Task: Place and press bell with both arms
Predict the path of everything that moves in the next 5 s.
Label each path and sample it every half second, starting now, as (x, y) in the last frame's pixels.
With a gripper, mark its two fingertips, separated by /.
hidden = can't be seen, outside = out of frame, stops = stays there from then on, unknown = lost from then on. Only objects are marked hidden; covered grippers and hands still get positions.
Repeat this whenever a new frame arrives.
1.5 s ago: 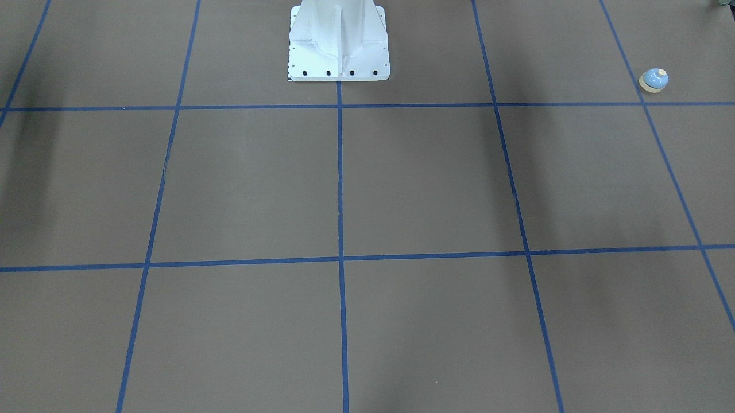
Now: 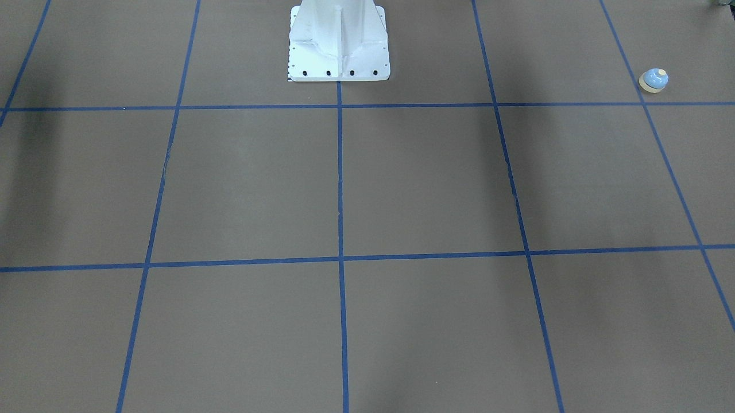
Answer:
robot's left gripper: outside outside outside/(710, 124) (715, 113)/(679, 103) (700, 94)/(667, 85) (685, 89)/(654, 80) (677, 86)/(646, 78) (675, 87)/(645, 81) (666, 89)/(635, 84) (664, 84)/(633, 80) (667, 79)/(637, 74)

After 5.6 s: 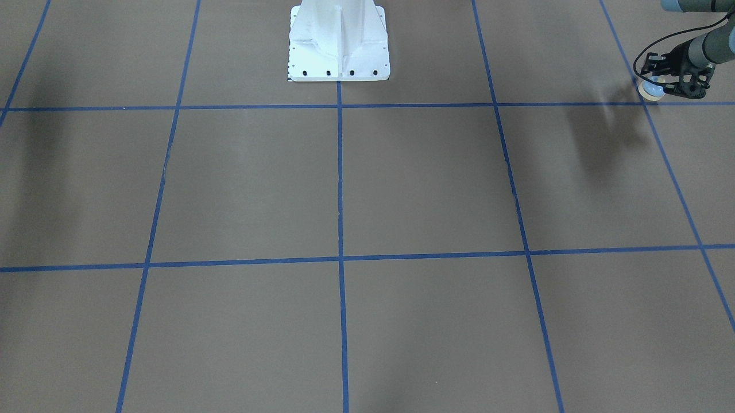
small blue bell: (651, 88) (652, 89) (653, 90) (653, 91) (653, 91) (653, 91) (653, 91) (653, 91) (652, 91) (651, 92) (634, 114)
robot's left gripper: (655, 74)/(641, 70) (630, 72)/(630, 72) (647, 76)/(627, 72) (670, 77)/(636, 73) (669, 86)/(636, 79) (669, 88)/(637, 81) (667, 89)/(637, 82) (667, 91)/(638, 81) (663, 91)/(639, 83) (661, 93)/(638, 85) (652, 100)/(629, 91)

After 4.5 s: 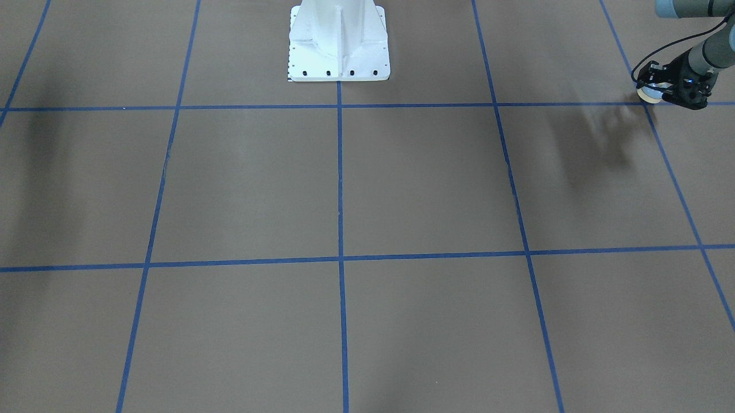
small blue bell: (651, 92) (633, 116) (614, 141) (602, 157) hidden hidden hidden (339, 231) stops
robot's left gripper: (660, 93)/(638, 85) (651, 102)/(628, 93) (631, 134)/(605, 125) (596, 166)/(566, 159) (501, 195)/(469, 192) (409, 219)/(378, 218) (372, 221)/(343, 222) (355, 217)/(327, 218) (353, 220)/(314, 220) (381, 229)/(338, 230) (471, 215)/(426, 212)
robot's right gripper: outside outside outside outside outside outside outside outside outside outside (17, 179)/outside

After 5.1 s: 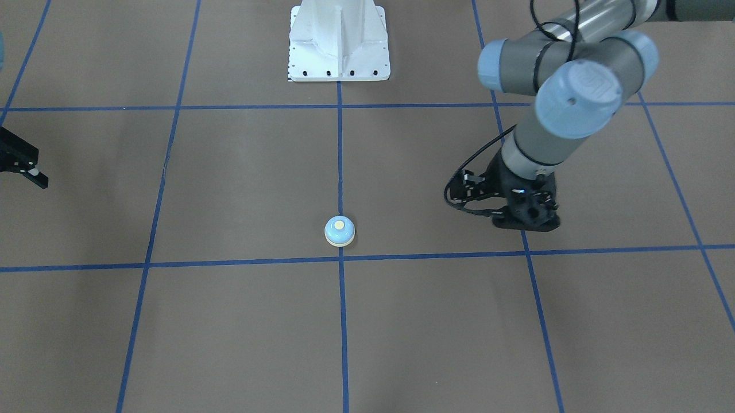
robot's left gripper: (487, 211)/(442, 207) (615, 188)/(568, 179) (712, 173)/(661, 163) outside/(715, 135) outside/(727, 112) stops
robot's right gripper: (29, 182)/outside (141, 197)/(89, 216) (273, 203)/(223, 217) (355, 205)/(306, 217) (391, 211)/(347, 220) (365, 223)/(350, 226) (341, 230)/(341, 230) stops

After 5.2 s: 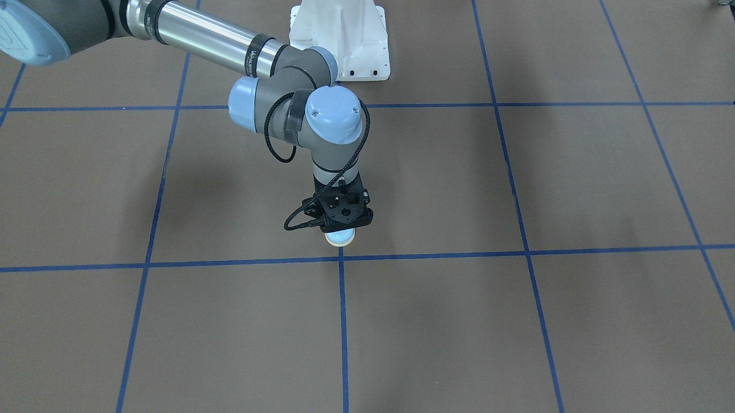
robot's left gripper: outside/(731, 110) outside/(731, 110) outside/(731, 110) outside/(731, 110) outside/(731, 110) outside/(734, 109) outside outside stops
robot's right gripper: (340, 230)/(340, 230) (340, 230)/(340, 230) (343, 229)/(343, 229) (341, 239)/(318, 242) (244, 266)/(191, 277) (33, 282)/outside outside outside outside outside outside

